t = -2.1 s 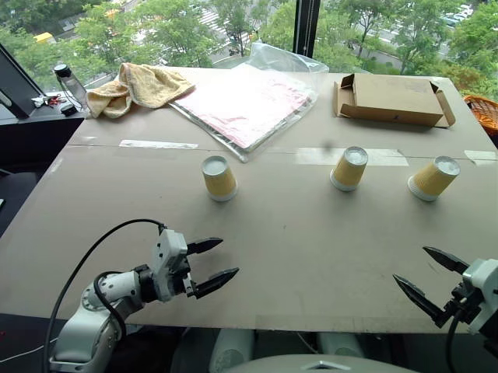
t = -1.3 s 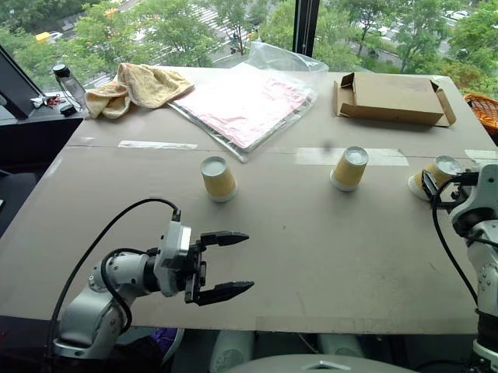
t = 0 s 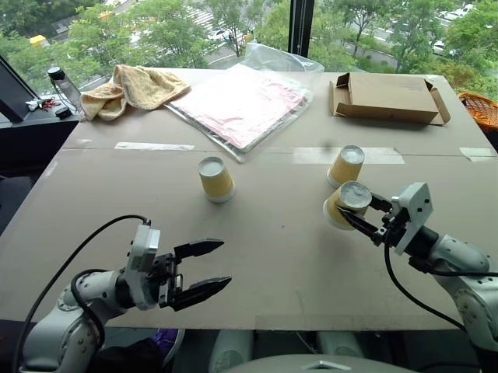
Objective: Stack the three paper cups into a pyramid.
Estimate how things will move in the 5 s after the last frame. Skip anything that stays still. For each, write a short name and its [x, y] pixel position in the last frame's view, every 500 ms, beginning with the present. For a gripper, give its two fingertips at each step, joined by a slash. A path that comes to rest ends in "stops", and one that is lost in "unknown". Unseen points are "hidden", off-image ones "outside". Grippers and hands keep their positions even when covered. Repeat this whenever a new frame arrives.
yellow paper cup: [347, 205] [327, 209] [318, 210] stops
yellow paper cup: [219, 179] [219, 179] [219, 179] [219, 179] [224, 182] [248, 200] [275, 205] [280, 209] [285, 211] stops
left gripper: [224, 242]/[232, 277] [207, 238]/[216, 274] [197, 222]/[210, 254] [193, 192]/[213, 213] [206, 168]/[226, 186] [238, 180]/[253, 197] [268, 184]/[281, 206] [276, 186]/[288, 213] [283, 187]/[292, 218] [277, 186]/[284, 217] [268, 181]/[274, 210]
right gripper: [363, 192]/[337, 207] [341, 198]/[318, 211] [336, 196]/[314, 217] [350, 200]/[327, 235] [365, 213]/[340, 253] [376, 215]/[345, 253] [378, 228]/[349, 277] [381, 232]/[353, 280] [384, 235]/[356, 281] [384, 233]/[356, 278] [385, 229]/[358, 272]

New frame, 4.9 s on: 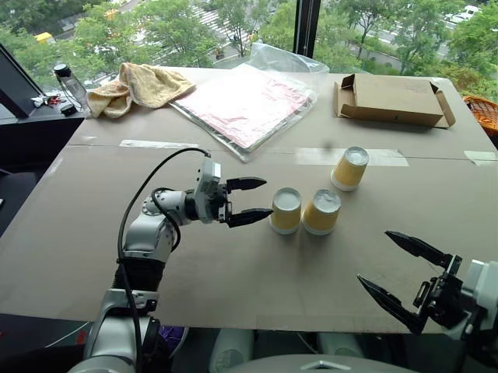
yellow paper cup: [349, 169] [349, 169] [349, 169] [349, 169] [349, 169] [345, 158] [340, 144] [329, 151] [321, 167] [314, 183] [312, 188]
left gripper: [267, 181]/[273, 211] [270, 179]/[278, 206] [255, 181]/[262, 210] [238, 188]/[244, 219] [222, 194]/[225, 228] [213, 189]/[215, 222] [201, 183]/[203, 214] [188, 190]/[186, 222] [188, 192]/[184, 225] [188, 195]/[182, 229] [187, 197]/[180, 230]
right gripper: [384, 232]/[357, 274] [389, 220]/[361, 263] [390, 186]/[360, 214] [378, 169]/[350, 189] [366, 152]/[341, 163] [361, 140]/[336, 155] [357, 124]/[332, 143] [345, 130]/[320, 152] [335, 145]/[312, 170] [325, 160]/[304, 187] [318, 159]/[299, 196]

